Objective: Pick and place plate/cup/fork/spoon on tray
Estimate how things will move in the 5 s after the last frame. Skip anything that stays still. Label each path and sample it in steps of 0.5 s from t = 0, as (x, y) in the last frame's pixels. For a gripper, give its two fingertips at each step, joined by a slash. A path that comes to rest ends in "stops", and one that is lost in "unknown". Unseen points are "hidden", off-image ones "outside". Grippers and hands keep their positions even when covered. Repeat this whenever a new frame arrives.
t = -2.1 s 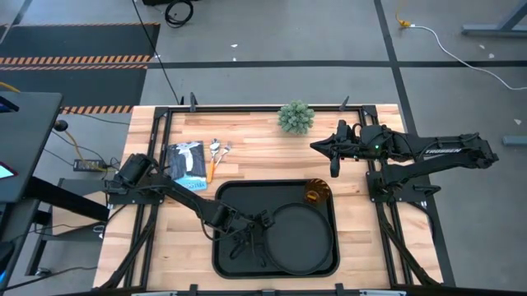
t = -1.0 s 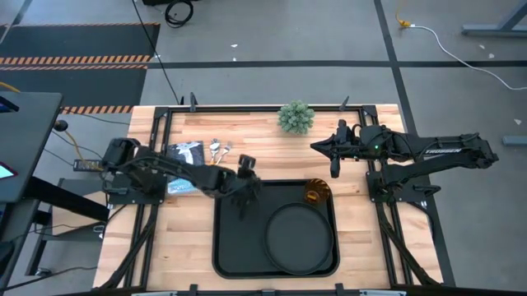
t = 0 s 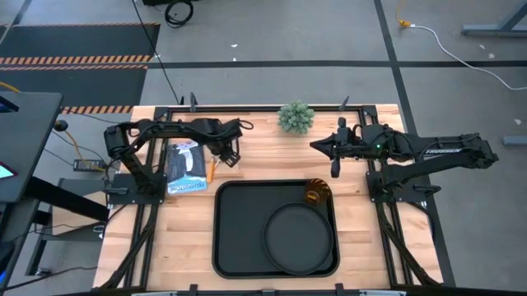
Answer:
fork with orange handle: (220, 159) (220, 159) (220, 159) (220, 159) (220, 159) (234, 153) (247, 154) (260, 157) (269, 165) (266, 197) (262, 218)
robot's left gripper: (224, 153)/(228, 156) (222, 150)/(226, 153) (222, 151)/(226, 154) (220, 155)/(223, 158) (223, 157)/(224, 158) (240, 152)/(240, 152) (258, 149)/(258, 149) (270, 145)/(270, 145) (276, 162)/(276, 162) (270, 191)/(270, 191) (264, 214)/(264, 214)
robot's right gripper: (310, 145)/(310, 144) (310, 147)/(310, 146) (310, 148)/(310, 148) (310, 148)/(310, 147) (310, 148)/(310, 147) (309, 148)/(309, 148) (309, 148)/(309, 148) (309, 148)/(309, 148) (309, 149)/(309, 149) (310, 160)/(310, 159) (311, 168)/(311, 167)

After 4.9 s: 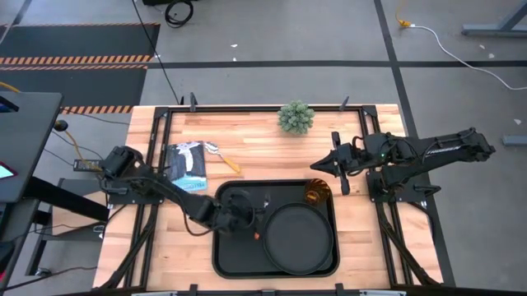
fork with orange handle: (262, 217) (261, 223) (260, 229) (259, 235) (260, 233) stops
robot's left gripper: (265, 210)/(265, 210) (265, 225)/(265, 225) (256, 227)/(257, 227) (260, 227)/(261, 227) (262, 229)/(262, 230) (260, 226)/(262, 226) (253, 222)/(259, 224) (240, 200)/(246, 203) (231, 177)/(235, 178) (226, 163)/(232, 164) (224, 158)/(231, 156)
robot's right gripper: (311, 167)/(311, 167) (311, 169)/(311, 168) (312, 171)/(311, 171) (312, 172)/(311, 171) (312, 173)/(312, 173) (313, 177)/(313, 176) (313, 178)/(313, 177) (313, 177)/(313, 176) (313, 176)/(313, 176) (311, 169)/(311, 169) (315, 157)/(315, 156)

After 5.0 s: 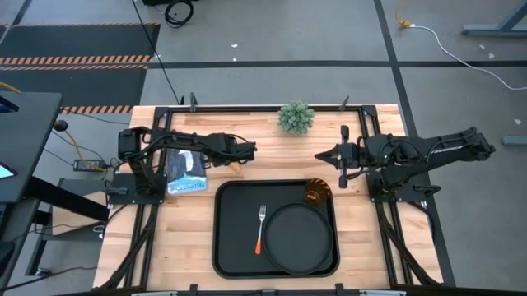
spoon with yellow-orange handle: (222, 157) (222, 157) (224, 157) (225, 157) (226, 156) (228, 153) (234, 161) (240, 185) (244, 209) (246, 224) (245, 229)
robot's left gripper: (224, 158)/(231, 156) (223, 161)/(230, 157) (224, 164)/(229, 162) (225, 163)/(228, 163) (226, 161)/(229, 161) (227, 157)/(229, 157) (233, 166)/(236, 165) (238, 192)/(241, 192) (245, 217)/(247, 217) (248, 233)/(250, 233) (243, 236)/(247, 237)
robot's right gripper: (315, 157)/(315, 156) (318, 173)/(318, 173) (321, 183)/(321, 183) stops

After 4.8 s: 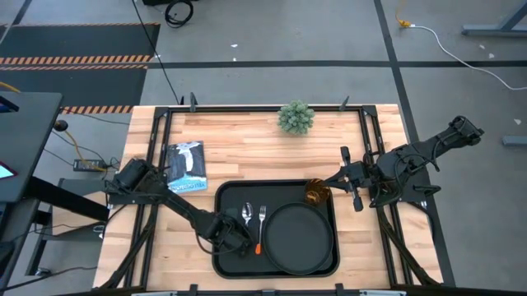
robot's left gripper: (245, 237)/(248, 237) (240, 235)/(249, 236) (244, 209)/(250, 214) (258, 178)/(262, 185) (259, 164)/(261, 171) (243, 164)/(245, 172) (226, 158)/(228, 165) (203, 148)/(205, 155) (200, 159)/(200, 166) (203, 168)/(203, 175) (204, 169)/(203, 176)
robot's right gripper: (321, 184)/(321, 184) (321, 184)/(321, 184) (321, 184)/(321, 183) (319, 173)/(319, 172) (321, 163)/(321, 162) (317, 165)/(317, 164) (325, 152)/(325, 152) (331, 145)/(331, 145) (333, 145)/(333, 145) stops

